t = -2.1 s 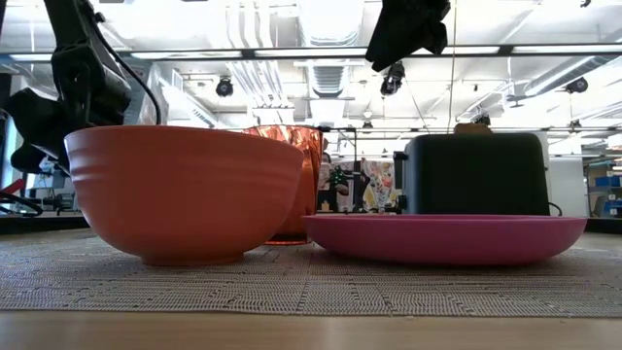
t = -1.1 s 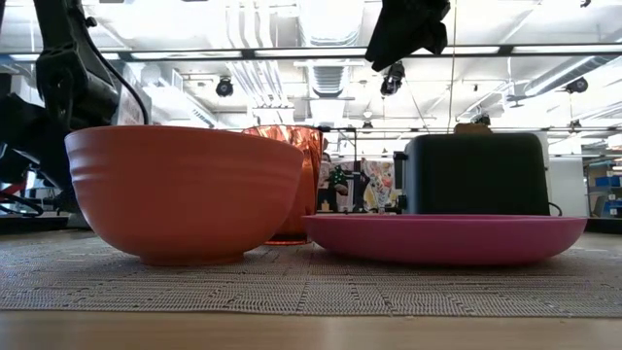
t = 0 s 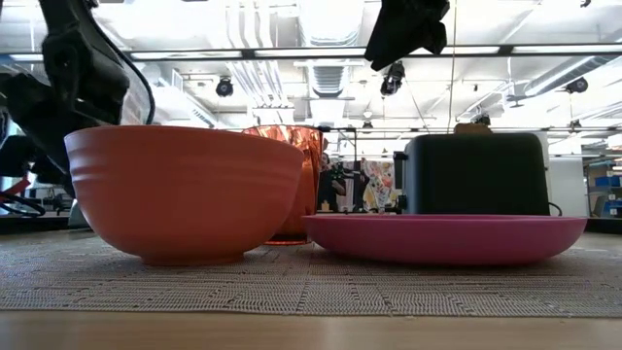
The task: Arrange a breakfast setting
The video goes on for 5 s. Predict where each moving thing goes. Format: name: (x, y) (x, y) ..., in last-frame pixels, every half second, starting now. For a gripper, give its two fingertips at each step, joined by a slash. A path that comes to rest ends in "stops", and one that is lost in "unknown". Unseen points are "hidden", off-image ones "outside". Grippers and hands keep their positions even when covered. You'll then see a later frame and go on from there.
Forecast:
robot's left gripper: (89, 185)/(115, 187) (92, 177)/(116, 181) (84, 190)/(114, 196) (83, 191)/(112, 196) (86, 187)/(113, 195) (83, 190)/(111, 201) (73, 176)/(99, 191) (78, 172)/(105, 186) (67, 179)/(104, 200) (96, 167)/(125, 184) (130, 112)/(142, 116)

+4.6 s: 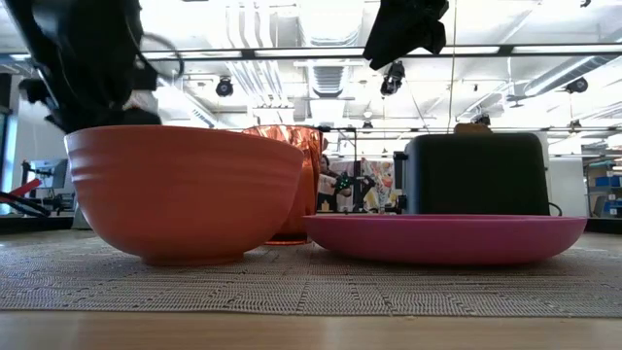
robot's left gripper: (106, 160)/(133, 175) (130, 103)/(137, 100) (137, 56)/(126, 36) (138, 54)/(134, 34) (135, 54)/(120, 37) (134, 48)/(117, 32) (134, 46)/(118, 27) (137, 43)/(125, 25) (136, 45)/(124, 26) (135, 48)/(123, 30) (134, 50)/(122, 34)
robot's right gripper: (367, 60)/(373, 68) (367, 60)/(373, 68) (367, 60)/(373, 68) (353, 49)/(358, 57) (320, 10)/(326, 22) (322, 20)/(329, 33) (430, 105)/(439, 108) (454, 108)/(459, 107) (461, 119)/(462, 117) (467, 123)/(468, 121) (472, 128)/(472, 126)

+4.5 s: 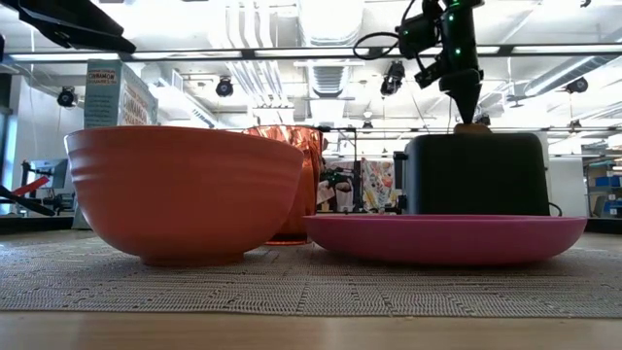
slice of toast: (472, 151) (472, 151) (472, 151) (467, 141) (455, 117) (441, 99) (421, 106) (400, 114) (403, 138) (434, 178) (454, 204)
robot's left gripper: (135, 48)/(123, 30) (134, 50)/(122, 34) (134, 50)/(123, 33) (134, 50)/(123, 33) (134, 50)/(123, 33) (134, 51)/(123, 34) (134, 51)/(123, 34) (131, 54)/(117, 36) (124, 60)/(103, 38) stops
robot's right gripper: (467, 123)/(468, 121) (472, 128)/(472, 126) (474, 130)/(474, 129) (473, 123)/(473, 123) (458, 96)/(458, 96) (443, 74)/(443, 74) (420, 40)/(420, 40) (406, 10)/(406, 10) (421, 101)/(421, 103) (440, 128)/(440, 131) (460, 129)/(459, 145)

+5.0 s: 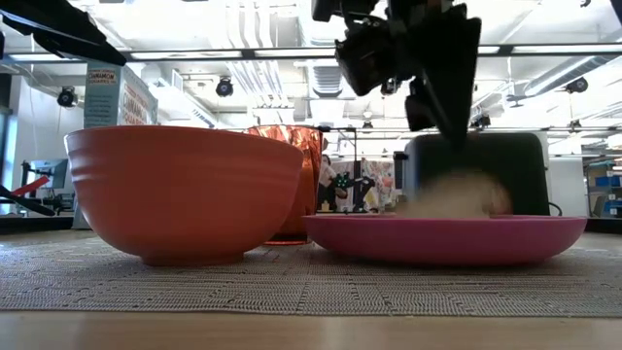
robot's left gripper: (125, 60)/(106, 39) (127, 61)/(109, 41) (128, 60)/(114, 44) (126, 55)/(110, 36) (125, 57)/(106, 37) (122, 65)/(104, 47) (121, 67)/(103, 50) (118, 71)/(101, 54) stops
robot's right gripper: (460, 129)/(459, 145) (528, 116)/(529, 125) outside outside outside outside outside outside outside outside outside

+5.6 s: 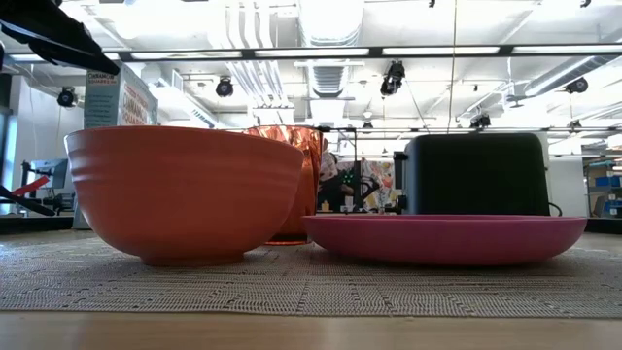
red apple: hidden hidden hidden hidden hidden hidden (486, 69) (448, 139) (416, 197) (411, 205) (398, 212)
robot's right gripper: outside outside outside outside outside outside (495, 84)/(500, 85) (434, 168)/(439, 166) (430, 203)/(435, 203) (414, 199)/(431, 198) (404, 161)/(422, 160)

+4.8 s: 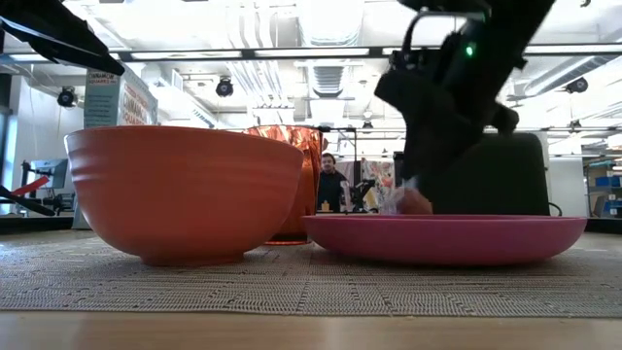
red apple: (408, 210) (384, 214) (382, 214) (382, 214) (382, 214) (387, 213) (393, 213) (398, 212) stops
robot's right gripper: (407, 179)/(426, 178) (388, 142)/(406, 142) (393, 177)/(413, 174) (383, 176)/(401, 175) (381, 189)/(400, 190) (371, 205)/(390, 208) (355, 200)/(375, 207) (343, 188)/(363, 198) (316, 131)/(332, 138) (312, 134)/(329, 142) (297, 167)/(313, 174)

